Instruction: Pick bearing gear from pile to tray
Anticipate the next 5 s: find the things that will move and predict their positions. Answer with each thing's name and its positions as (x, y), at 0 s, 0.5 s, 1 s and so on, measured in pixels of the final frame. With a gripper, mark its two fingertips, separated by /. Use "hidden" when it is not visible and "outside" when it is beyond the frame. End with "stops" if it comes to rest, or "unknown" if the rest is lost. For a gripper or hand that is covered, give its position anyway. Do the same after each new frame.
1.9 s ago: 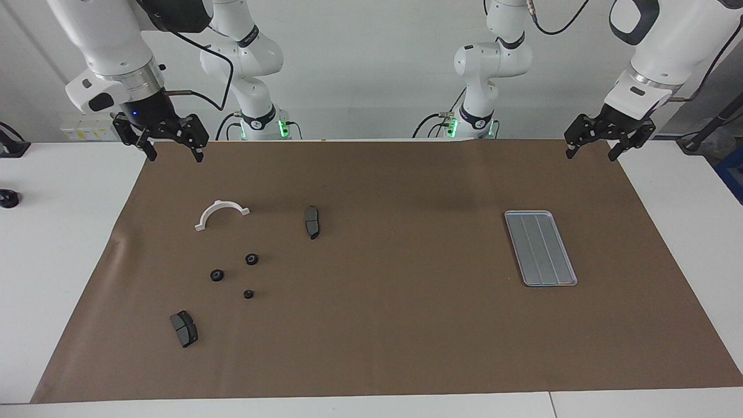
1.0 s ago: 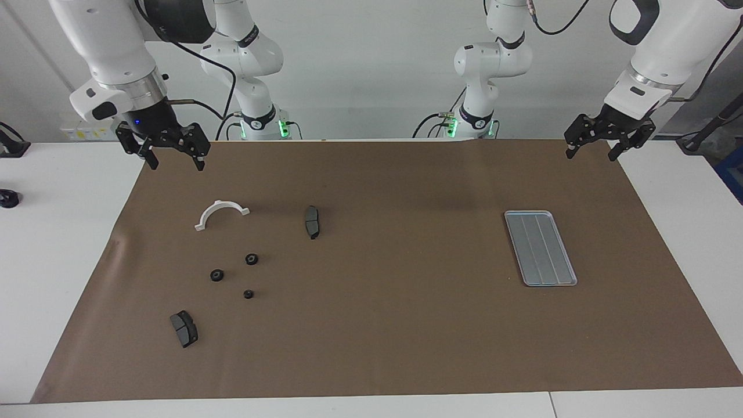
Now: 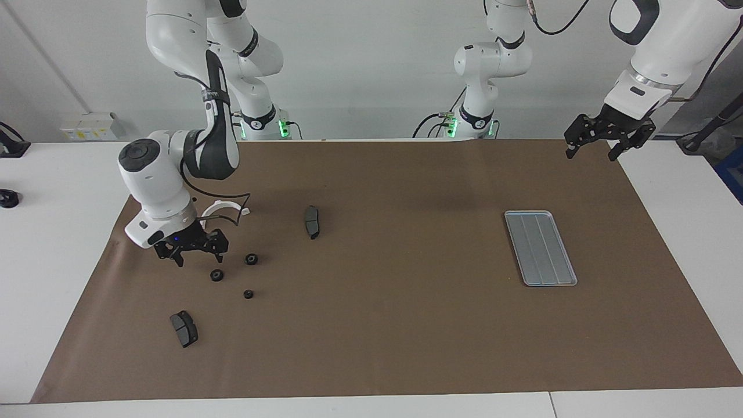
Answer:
black bearing gear: (217, 275) (217, 275) (217, 275) (217, 275) (217, 275) (217, 275) (251, 268) (294, 258) (354, 251) (391, 254) (396, 261)
robot's right gripper: (182, 264)/(219, 261) (194, 279)/(228, 276) (197, 278)/(231, 274) (201, 279)/(227, 276) (204, 279)/(225, 276) (209, 279)/(222, 277) (211, 277)/(224, 275) (262, 264)/(276, 263) (349, 250)/(362, 250) (393, 258)/(405, 258) (383, 263)/(406, 263)

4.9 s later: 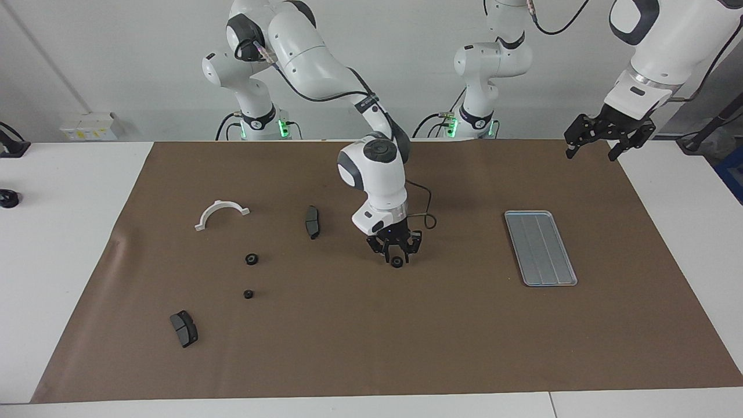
black bearing gear: (396, 261) (396, 261) (396, 261) (396, 261) (396, 261) (396, 261) (396, 261) (396, 261) (396, 261) (397, 261) (420, 261)
black bearing gear: (251, 259) (251, 259) (251, 259) (251, 259) (251, 259) (251, 259) (251, 259) (252, 259) (255, 254) (262, 251) (279, 249)
robot's left gripper: (572, 155)/(611, 157) (572, 155)/(611, 157) (564, 149)/(603, 152) (523, 172)/(563, 175) (455, 215)/(492, 216) (415, 252)/(449, 251) (395, 267)/(428, 268) (385, 264)/(417, 265) (388, 263)/(410, 263) (390, 260)/(405, 260) (398, 262)/(409, 262)
robot's right gripper: (388, 262)/(406, 262) (322, 266)/(358, 269) (246, 261)/(282, 257) (227, 265)/(261, 257) (238, 263)/(262, 257) (241, 261)/(260, 256) (245, 261)/(256, 257) (245, 261)/(258, 259) (253, 251)/(266, 249) (256, 250)/(269, 249) (261, 249)/(275, 248)

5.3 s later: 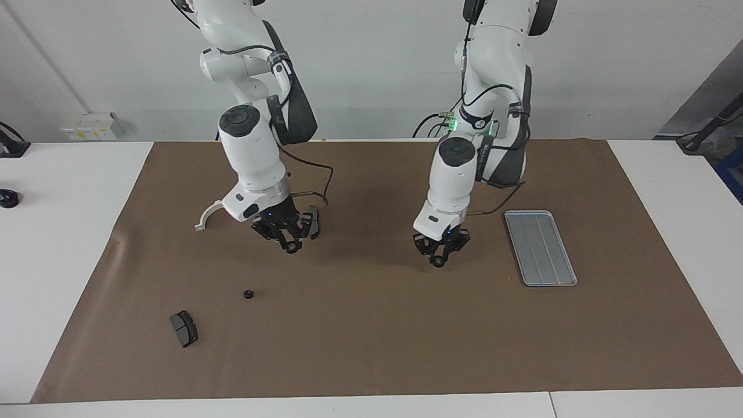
black bearing gear: (438, 261) (506, 248) (537, 255) (533, 264) stops
black bearing gear: (291, 247) (371, 249) (397, 259) (397, 259) (397, 259) (397, 259) (397, 259) (397, 259) (397, 259) (397, 259) (414, 254)
small black bearing gear: (248, 294) (248, 294) (248, 294) (248, 294) (248, 294) (248, 294) (248, 294) (248, 294) (248, 294) (249, 291) (263, 281)
robot's left gripper: (430, 261)/(441, 260) (502, 247)/(514, 245) (533, 254)/(544, 252) (525, 260)/(548, 257) (507, 248)/(541, 246) (455, 243)/(489, 243) (407, 255)/(440, 255) (392, 268)/(426, 267) (385, 264)/(417, 265) (388, 263)/(409, 263) (395, 259)/(407, 259)
robot's right gripper: (285, 247)/(298, 246) (370, 248)/(382, 248) (391, 256)/(407, 257) (330, 264)/(364, 266) (233, 282)/(271, 279) (222, 292)/(257, 288) (236, 294)/(256, 292) (238, 295)/(256, 293) (243, 294)/(252, 293) (244, 293)/(253, 292) (244, 281)/(254, 281)

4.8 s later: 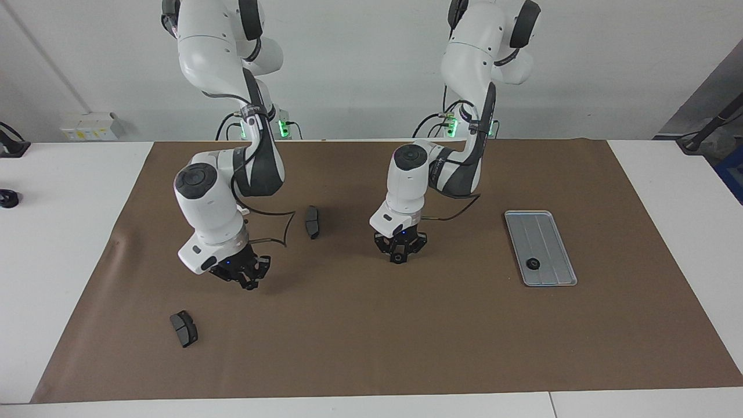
black bearing gear: (397, 258) (451, 247) (498, 237) (523, 232) (529, 232) stops
small black bearing gear: (250, 286) (291, 272) (358, 258) (390, 259) (391, 265) stops
robot's left gripper: (392, 260)/(403, 260) (433, 254)/(445, 253) (496, 235)/(508, 233) (528, 237)/(540, 235) (524, 234)/(540, 232) (514, 229)/(547, 227) (470, 226)/(504, 226) (423, 228)/(455, 228) (388, 253)/(420, 252) (380, 262)/(411, 262) (379, 266)/(410, 266)
robot's right gripper: (245, 286)/(255, 285) (271, 270)/(281, 270) (358, 254)/(367, 255) (392, 255)/(402, 256) (364, 261)/(397, 264) (273, 268)/(311, 272) (194, 226)/(236, 231) (149, 172)/(193, 175) (158, 169)/(201, 171) (157, 169)/(198, 170) (162, 167)/(204, 168)

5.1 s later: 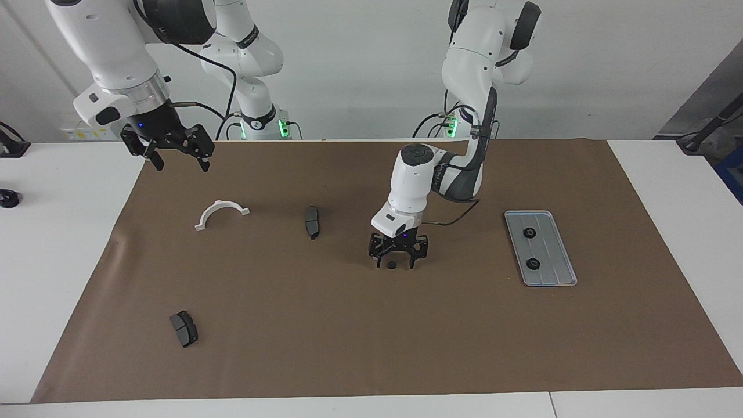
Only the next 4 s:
small black bearing gear: (391, 265) (393, 266) (424, 260) (498, 247) (544, 252) stops
robot's left gripper: (379, 265)/(410, 266) (389, 267)/(400, 268) (411, 265)/(419, 264) (498, 247)/(507, 246) (547, 254)/(555, 253) (544, 257)/(553, 255) (540, 249)/(571, 246) (567, 206)/(604, 202) (577, 173)/(616, 171)

